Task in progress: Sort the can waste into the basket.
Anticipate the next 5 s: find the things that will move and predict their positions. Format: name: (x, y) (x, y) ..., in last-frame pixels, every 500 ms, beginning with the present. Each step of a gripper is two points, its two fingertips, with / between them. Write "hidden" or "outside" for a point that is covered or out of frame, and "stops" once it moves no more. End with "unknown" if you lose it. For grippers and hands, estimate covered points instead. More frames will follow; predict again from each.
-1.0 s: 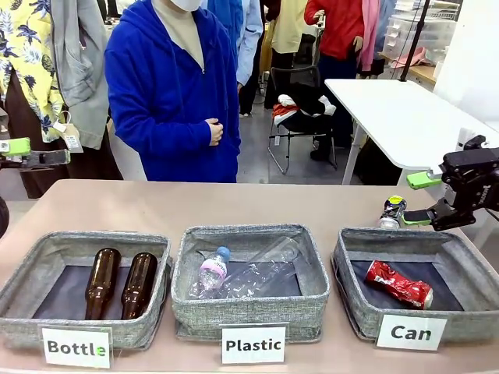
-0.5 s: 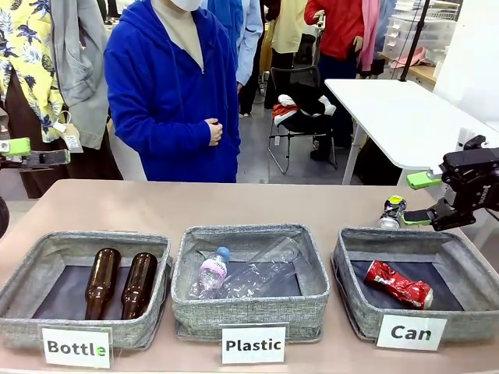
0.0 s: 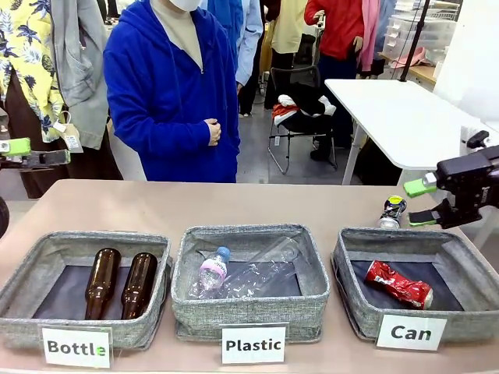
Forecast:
crushed black and yellow can: (392, 213) (392, 213) (392, 213) (392, 213) (392, 213) (392, 213) (393, 213) (394, 213) (393, 213) (400, 199) (422, 195)
robot's right gripper: (410, 221)/(405, 191) (453, 189)/(418, 182) (457, 189)/(419, 184) (442, 202)/(403, 192) (411, 220)/(377, 208) (413, 228)/(379, 218) (411, 228)/(377, 219) (395, 226)/(389, 224) (395, 227)/(384, 223) (393, 210)/(393, 210) (413, 201)/(413, 201)

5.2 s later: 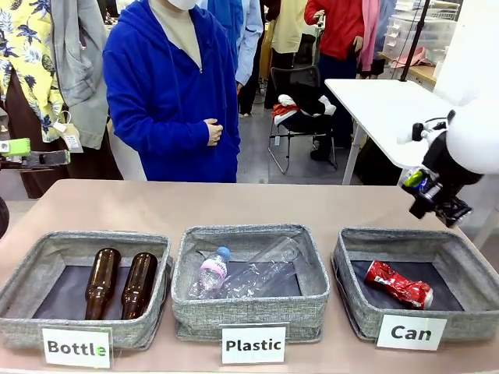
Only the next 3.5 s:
crushed black and yellow can: (434, 197) (444, 221) (448, 225) (426, 269) (424, 276) (421, 281) stops
robot's right gripper: (423, 214)/(423, 214) (430, 237)/(431, 241) (433, 233)/(439, 245) (434, 222)/(446, 250) (433, 219)/(445, 236) (431, 190)/(444, 164) (419, 175)/(430, 136) (422, 180)/(433, 143)

